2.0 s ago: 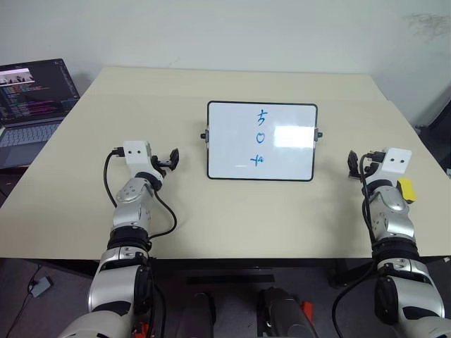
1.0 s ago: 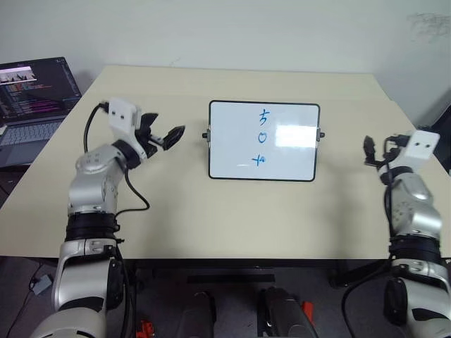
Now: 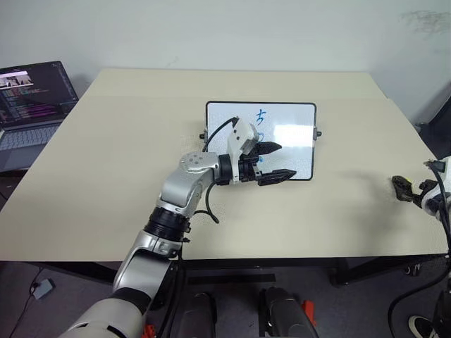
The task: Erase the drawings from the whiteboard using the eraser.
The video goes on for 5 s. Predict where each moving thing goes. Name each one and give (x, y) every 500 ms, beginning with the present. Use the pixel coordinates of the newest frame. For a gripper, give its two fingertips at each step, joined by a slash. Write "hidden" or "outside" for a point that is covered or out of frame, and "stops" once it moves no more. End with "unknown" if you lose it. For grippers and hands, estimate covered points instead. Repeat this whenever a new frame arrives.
yellow and black eraser: (404, 189) (404, 189) (404, 189) (404, 182) (403, 150) (382, 109) (314, 87) (269, 99) (261, 101) (261, 108) (264, 110)
left gripper: (297, 172)/(282, 146) (318, 189)/(304, 161) (322, 187)/(308, 159) (314, 183)/(300, 155) (285, 162)/(270, 136) (243, 140)/(224, 116) (207, 141)/(184, 119) (204, 148)/(181, 129) (214, 151)/(192, 131) (219, 157)/(198, 138) (221, 159)/(199, 139)
right gripper: (393, 177)/(424, 163) (389, 177)/(420, 163) (388, 179)/(416, 167) (391, 176)/(411, 171) (390, 142)/(409, 138) (368, 98)/(389, 99) (300, 80)/(322, 80) (254, 97)/(275, 90) (249, 102)/(268, 92) (250, 110)/(268, 100) (254, 112)/(270, 102)

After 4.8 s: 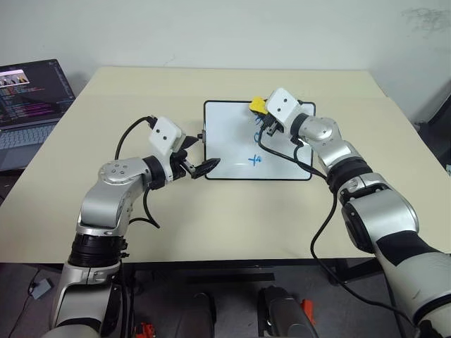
yellow and black eraser: (262, 109) (266, 112) (269, 112) (272, 111) (276, 110) (256, 115) (259, 114) (263, 111) (259, 109) (267, 104) (256, 110)
right gripper: (252, 111)/(269, 101) (256, 115)/(272, 104) (260, 115)/(275, 103) (263, 114)/(279, 103) (267, 112)/(283, 101) (247, 118)/(263, 107) (250, 117)/(265, 105) (253, 114)/(269, 103) (250, 112)/(265, 101) (258, 106)/(273, 95) (247, 113)/(262, 102)

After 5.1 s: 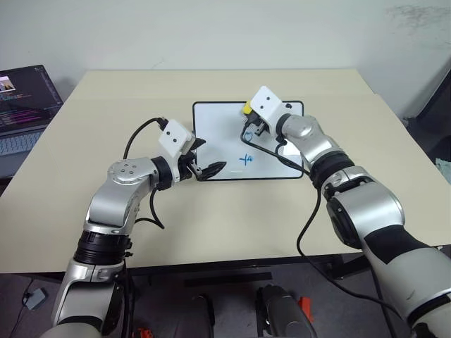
yellow and black eraser: (254, 111) (260, 109) (266, 107) (279, 116) (291, 120) (298, 120) (291, 119) (288, 123) (295, 130) (302, 133) (305, 134)
left gripper: (227, 162)/(206, 142) (227, 161)/(206, 140) (228, 161)/(206, 139) (220, 161)/(201, 138) (214, 162)/(195, 138) stops
right gripper: (245, 114)/(260, 103) (251, 112)/(266, 101) (257, 110)/(273, 99) (268, 120)/(282, 107) (279, 125)/(292, 111) (287, 125)/(299, 111) (278, 125)/(291, 110) (274, 129)/(287, 114) (281, 137)/(293, 121) (289, 139)/(300, 124) (292, 142)/(303, 125)

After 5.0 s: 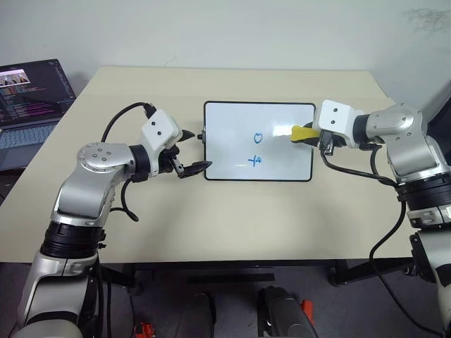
yellow and black eraser: (305, 134) (308, 136) (295, 137) (282, 136) (256, 142) (280, 131) (263, 140) (269, 141) (292, 140) (297, 135) (299, 124)
left gripper: (213, 162)/(195, 135) (213, 161)/(196, 133) (214, 166)/(197, 140) (216, 171)/(200, 145) (218, 170)/(202, 145) (218, 170)/(201, 144) (218, 170)/(201, 144) (217, 169)/(200, 144) (214, 168)/(197, 142) (211, 169)/(195, 142) (209, 170)/(194, 142)
right gripper: (292, 142)/(303, 125) (295, 143)/(306, 127) (284, 143)/(295, 129) (271, 140)/(283, 127) (247, 146)/(259, 133) (271, 136)/(283, 123) (254, 146)/(265, 132) (260, 147)/(271, 133) (282, 146)/(292, 132) (286, 142)/(297, 127) (287, 130)/(299, 115)

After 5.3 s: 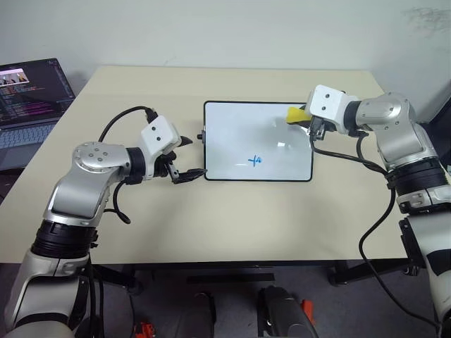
yellow and black eraser: (300, 117) (294, 117) (293, 119) (291, 133) (290, 159) (274, 163) (255, 161) (268, 160) (288, 160) stops
left gripper: (207, 170)/(193, 142) (209, 169)/(194, 141) (211, 169)/(196, 140) (212, 175)/(198, 147) (213, 187)/(200, 161) stops
right gripper: (288, 123)/(300, 108) (282, 124)/(293, 108) (280, 126)/(291, 111) (279, 139)/(291, 125) (280, 164)/(290, 150) (265, 169)/(274, 154) (246, 166)/(256, 152) (259, 165)/(268, 151) (280, 166)/(289, 152) stops

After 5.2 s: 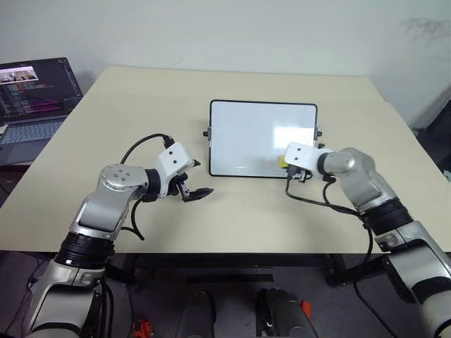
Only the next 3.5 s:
yellow and black eraser: (290, 163) (332, 157) (379, 148) (392, 161) (391, 180) (396, 193) stops
left gripper: (214, 189)/(201, 164) (228, 189)/(216, 162) (245, 190)/(235, 162) (263, 191)/(254, 163) (278, 193)/(269, 164) (288, 194)/(278, 164) (275, 184)/(263, 155) (235, 144)/(214, 121)
right gripper: (282, 168)/(292, 154) (321, 158)/(335, 148) (366, 146)/(383, 139) (379, 158)/(397, 151) (378, 176)/(396, 170) (384, 186)/(403, 182) (380, 178)/(406, 169) (356, 144)/(385, 135)

